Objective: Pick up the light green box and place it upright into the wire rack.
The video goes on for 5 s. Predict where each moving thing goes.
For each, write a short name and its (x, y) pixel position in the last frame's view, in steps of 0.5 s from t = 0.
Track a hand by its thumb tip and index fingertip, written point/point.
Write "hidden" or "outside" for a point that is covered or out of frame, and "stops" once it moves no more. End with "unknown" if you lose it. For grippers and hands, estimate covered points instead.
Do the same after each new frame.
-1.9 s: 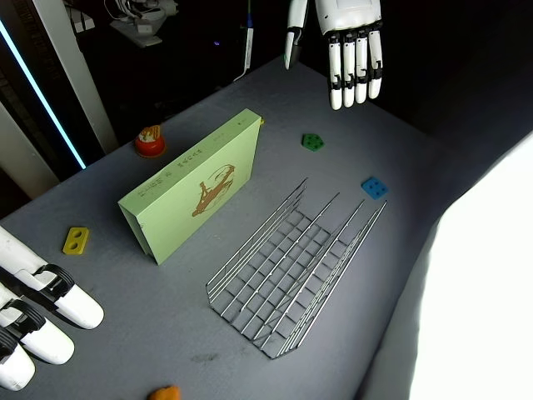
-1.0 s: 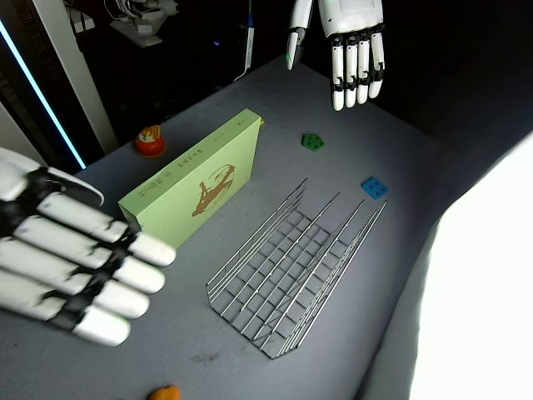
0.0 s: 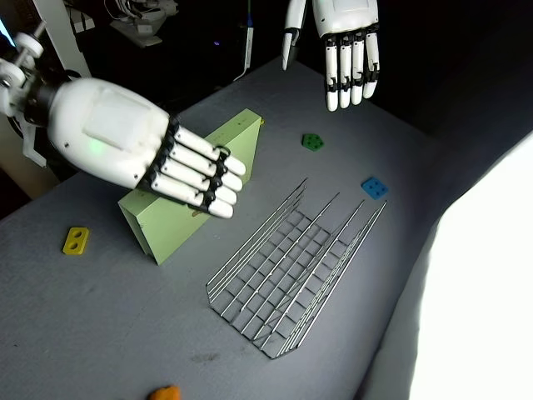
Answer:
light green box: (194, 182) (194, 182) (194, 182) (194, 182) (194, 182) (181, 176) (183, 162) (214, 146) (250, 164) (260, 179) (257, 182)
left robot hand: (197, 152)/(244, 171) (196, 147)/(251, 163) (196, 149)/(253, 165) (198, 151)/(256, 168) (199, 151)/(258, 168) (188, 156)/(209, 170) (184, 136)/(215, 150) (213, 105)/(248, 120) (252, 121)/(289, 132) (265, 141)/(301, 152) (262, 143)/(298, 155)

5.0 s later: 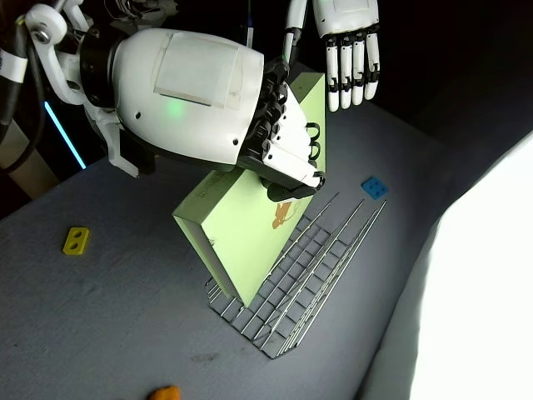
light green box: (257, 182) (255, 184) (252, 182) (260, 189) (268, 196) (275, 200) (274, 208) (273, 215) (273, 220) stops
metal wire rack: (289, 272) (289, 272) (289, 272) (289, 272) (289, 272) (289, 272) (286, 268) (282, 264) stops
left robot hand: (262, 143)/(298, 155) (260, 145)/(296, 157) (257, 143)/(292, 154) (267, 157)/(300, 170) (276, 167)/(308, 182) (282, 173)/(316, 188) (280, 180)/(314, 197) (277, 188)/(312, 206) (271, 171)/(315, 207) (264, 138)/(320, 203) (213, 163)/(243, 234)
right robot hand: (286, 70)/(333, 110) (286, 70)/(333, 110) (286, 70)/(332, 110) (287, 70)/(333, 110) (287, 70)/(333, 110) (287, 71)/(333, 111) (287, 71)/(332, 111) (287, 72)/(332, 112) (287, 71)/(331, 112) (286, 71)/(331, 112) (286, 71)/(323, 102)

